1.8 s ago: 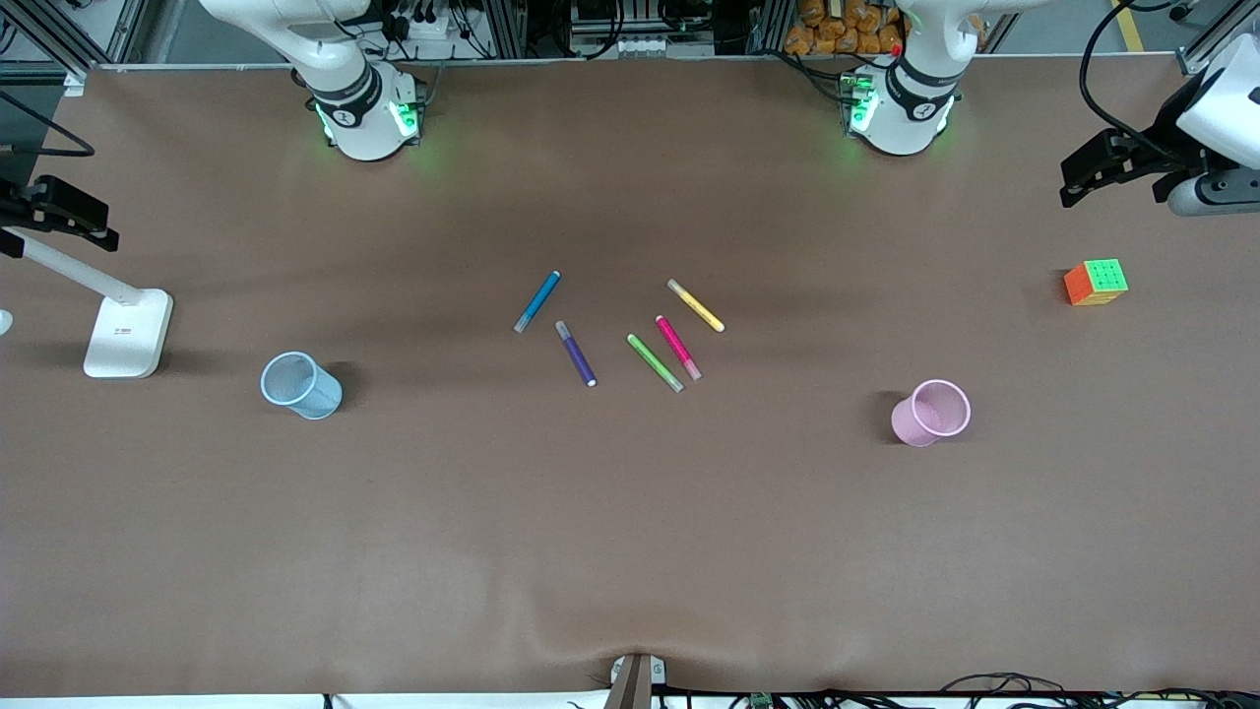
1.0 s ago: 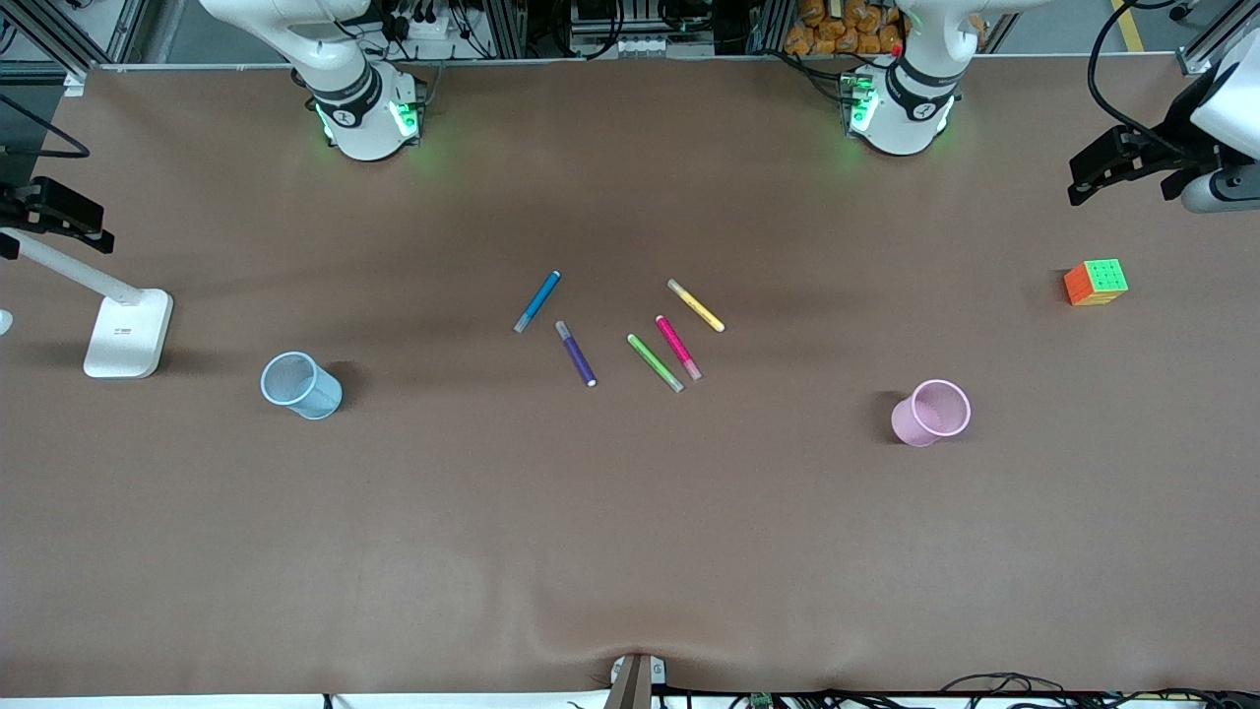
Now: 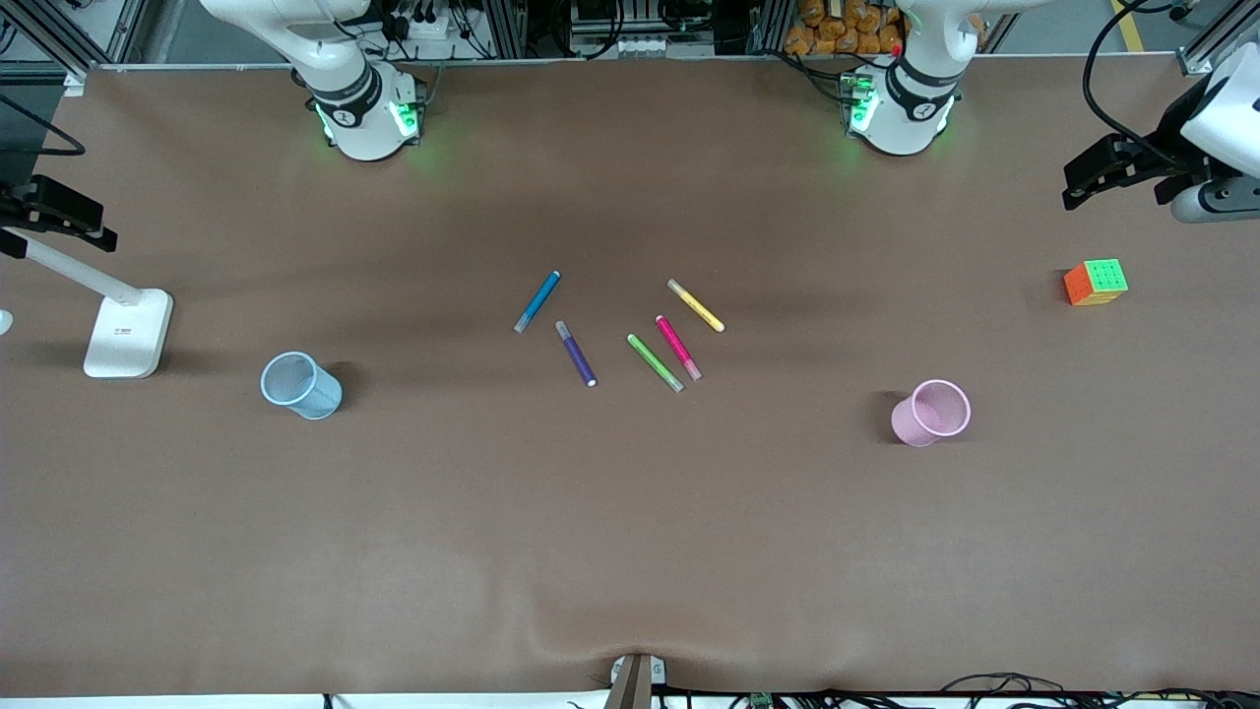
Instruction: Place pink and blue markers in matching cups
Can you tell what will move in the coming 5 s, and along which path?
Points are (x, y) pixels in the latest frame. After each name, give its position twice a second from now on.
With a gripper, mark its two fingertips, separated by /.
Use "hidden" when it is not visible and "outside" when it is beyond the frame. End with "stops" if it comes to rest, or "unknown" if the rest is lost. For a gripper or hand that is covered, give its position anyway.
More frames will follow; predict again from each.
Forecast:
robot's left gripper: (1070, 207)/(1154, 200) (1042, 214)/(1121, 206) (973, 247)/(1044, 237) (875, 282)/(938, 264) (764, 317)/(816, 289) (694, 340)/(737, 311) (689, 363)/(717, 344) (685, 369)/(703, 358) (686, 370)/(702, 361) stops
robot's right gripper: (29, 251)/(113, 244) (26, 250)/(110, 244) (26, 250)/(110, 244) (23, 249)/(106, 244) (23, 249)/(106, 244) (18, 250)/(100, 246) (35, 284)/(115, 280) (71, 317)/(144, 315) (80, 319)/(150, 325) (173, 307)/(236, 326) (250, 307)/(308, 337)

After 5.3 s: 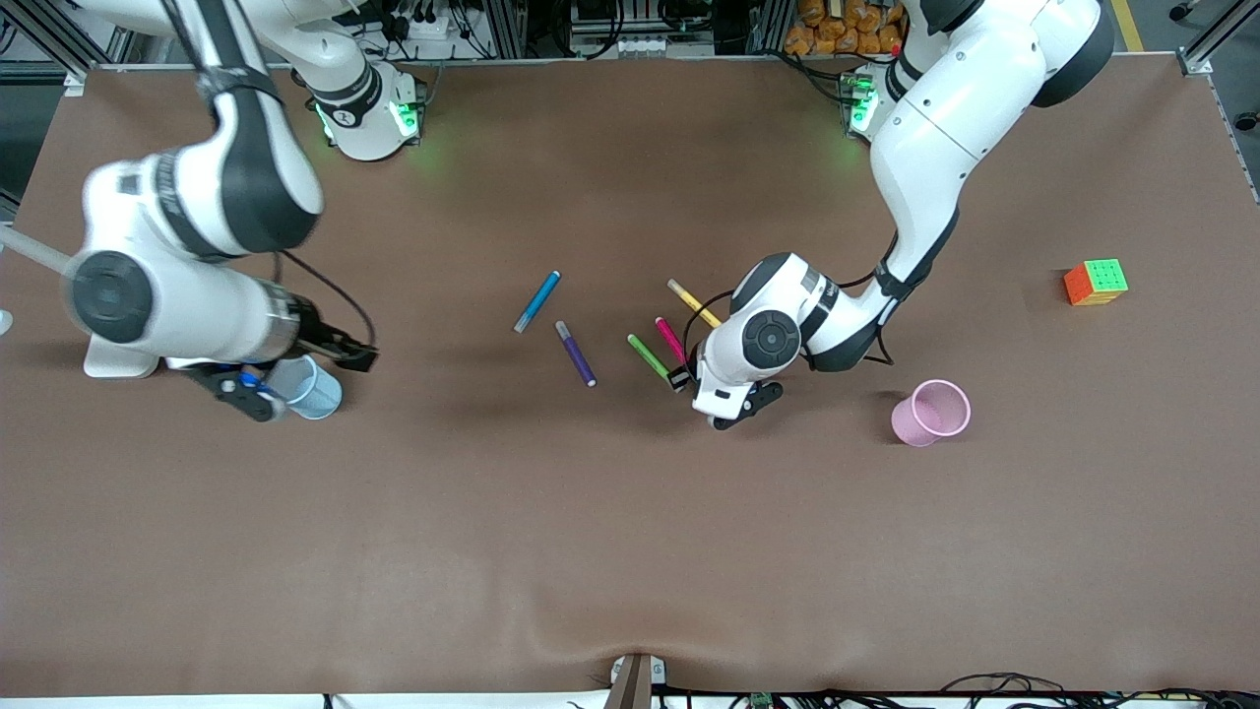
blue marker: (538, 301) (538, 301) (538, 301) (538, 301) (538, 301) (538, 301) (503, 303) (403, 333) (295, 372) (270, 394) (274, 399)
robot's left gripper: (687, 372)/(694, 367) (709, 376)/(718, 371) (787, 384)/(796, 378) (873, 401)/(884, 395) (931, 412)/(942, 407) (971, 419)/(982, 413) (973, 429)/(981, 421) stops
robot's right gripper: (317, 319)/(371, 352) (413, 315)/(457, 349) (471, 311)/(505, 336) (499, 319)/(525, 337) (509, 321)/(527, 334) (515, 324)/(522, 329) (480, 319)/(488, 325) (363, 368)/(372, 374) (255, 414)/(267, 419) (238, 438)/(249, 441) (242, 441)/(254, 443)

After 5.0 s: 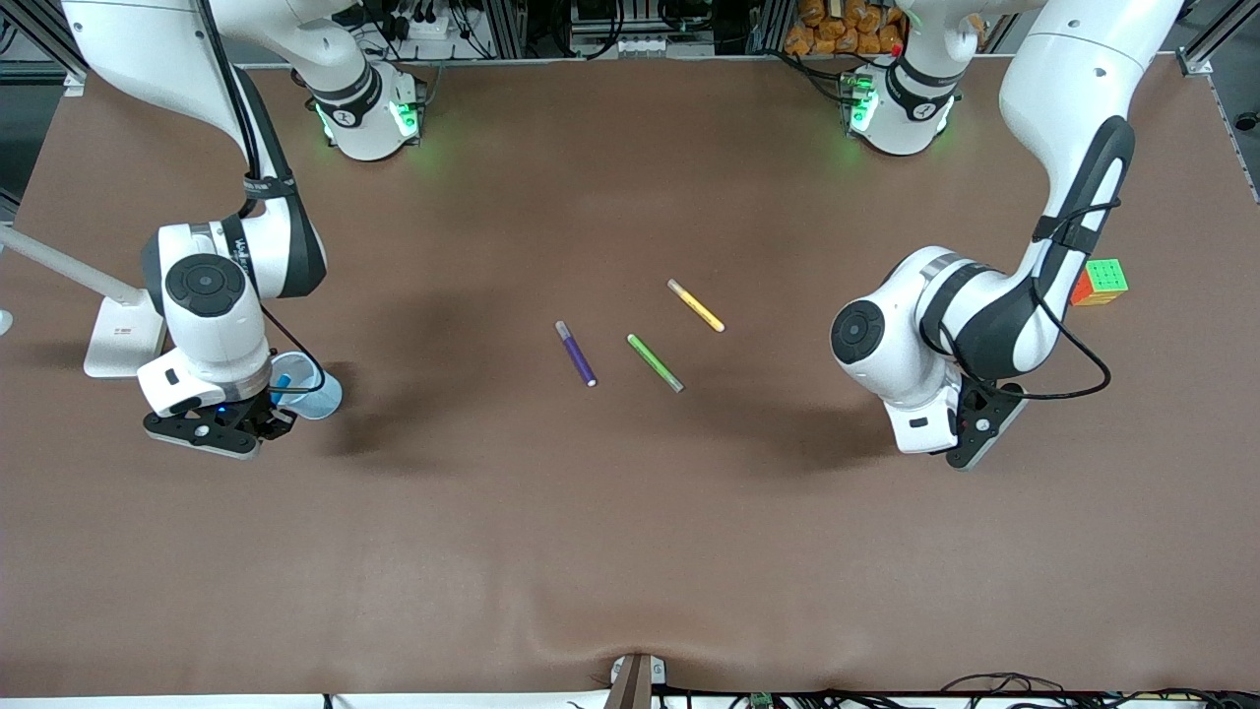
robot's left gripper: (979, 436)/(986, 427) (975, 434)/(983, 425) (962, 447)/(993, 412) (967, 450)/(1017, 407) (994, 436)/(1056, 401) (1016, 411)/(1083, 380) (1042, 363)/(1111, 336) (1083, 309)/(1160, 287) (1112, 230)/(1197, 215) (1093, 186)/(1177, 174) (1076, 183)/(1160, 173)
robot's right gripper: (242, 441)/(253, 443) (255, 435)/(266, 438) (259, 426)/(273, 430) (209, 414)/(267, 434) (217, 402)/(269, 436) (182, 389)/(230, 408) (100, 355)/(169, 356) (61, 318)/(146, 317) (49, 276)/(129, 274) (44, 281)/(127, 278) (29, 279)/(116, 275)

